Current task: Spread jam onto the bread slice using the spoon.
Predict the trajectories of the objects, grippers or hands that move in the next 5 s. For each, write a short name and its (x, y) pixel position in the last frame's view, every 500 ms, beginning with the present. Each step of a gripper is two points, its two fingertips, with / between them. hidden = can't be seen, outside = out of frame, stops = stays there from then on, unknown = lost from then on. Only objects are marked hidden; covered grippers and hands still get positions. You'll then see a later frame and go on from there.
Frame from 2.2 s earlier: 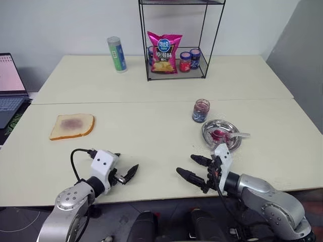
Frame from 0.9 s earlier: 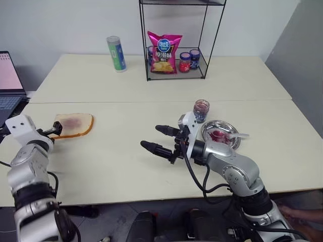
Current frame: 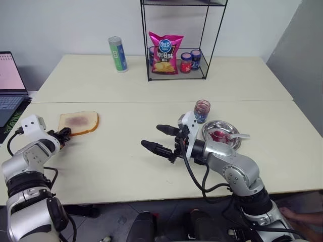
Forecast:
bread slice: (77, 124) (83, 122) (120, 134) (152, 143) (161, 143) (166, 144) (167, 146) stops
left gripper: (68, 133)/(70, 130) (77, 131)/(78, 128) (111, 137)/(112, 135) (140, 137)/(142, 138) (151, 132)/(154, 135) (158, 129)/(162, 135) (157, 124)/(161, 138) (180, 123)/(184, 147) (184, 123)/(189, 147) (183, 123)/(191, 147) (183, 123)/(192, 147)
right gripper: (141, 142)/(156, 127) (148, 144)/(162, 129) (161, 156)/(173, 140) (170, 165)/(181, 149) (171, 165)/(184, 150) (180, 159)/(195, 148) (212, 143)/(232, 142) (247, 135)/(251, 128) (249, 134)/(250, 124) (248, 134)/(247, 121) (245, 134)/(244, 119)

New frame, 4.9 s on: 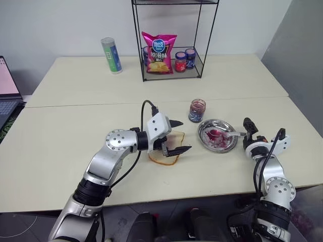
metal spoon: (227, 134) (227, 134) (227, 133) (227, 130) (229, 118) (219, 91) (205, 98) (201, 103) (200, 101) (202, 99) (204, 97)
left gripper: (183, 124)/(192, 147) (183, 123)/(192, 146) (183, 123)/(192, 146) (183, 123)/(192, 145) (181, 119)/(191, 140) (172, 106)/(185, 124) (168, 106)/(182, 124) (163, 106)/(178, 123) (161, 104)/(176, 121) stops
right gripper: (246, 134)/(246, 118) (243, 133)/(243, 121) (241, 133)/(241, 124) (242, 130)/(243, 125) (246, 115)/(247, 110) (232, 82)/(233, 75) (209, 90)/(208, 84) (200, 95)/(197, 91) (202, 94)/(199, 90) (207, 92)/(205, 87) (212, 89)/(210, 84)

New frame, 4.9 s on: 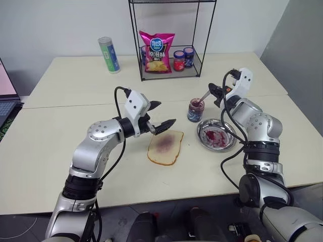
metal spoon: (204, 97) (206, 96) (207, 95) (213, 95) (215, 88) (203, 81) (184, 92) (174, 113) (165, 134) (175, 124) (165, 137)
left gripper: (161, 102)/(176, 119) (162, 104)/(177, 121) (164, 105)/(178, 122) (164, 105)/(178, 123) (168, 105)/(180, 124) (154, 109)/(167, 128) (142, 117)/(157, 136) (138, 127)/(153, 148) (134, 138)/(149, 159) (136, 136)/(150, 157) (136, 135)/(150, 156)
right gripper: (211, 90)/(209, 84) (214, 88)/(213, 82) (219, 86)/(218, 80) (226, 87)/(225, 81) (231, 84)/(232, 78) (221, 77)/(222, 71) (197, 87)/(197, 80) (181, 106)/(179, 100) (165, 125)/(161, 119) (175, 116)/(172, 111) (173, 126)/(171, 120)

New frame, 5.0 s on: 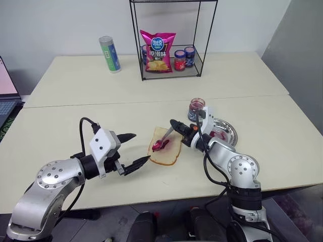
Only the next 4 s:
metal spoon: (165, 137) (182, 134) (180, 132) (178, 131) (187, 124) (230, 117) (237, 130) (236, 131) (230, 132)
left gripper: (136, 135)/(150, 156) (136, 135)/(150, 156) (137, 134)/(151, 155) (137, 133)/(151, 154) (140, 130)/(153, 150) (169, 121)/(174, 146) (192, 130)/(193, 156) (187, 132)/(189, 156) (181, 129)/(185, 153)
right gripper: (173, 126)/(171, 120) (191, 125)/(190, 118) (190, 124)/(188, 118) (188, 123)/(187, 117) (198, 116)/(196, 110) (246, 109)/(246, 103) (252, 124)/(251, 118) (249, 127)/(248, 120) (259, 121)/(259, 113)

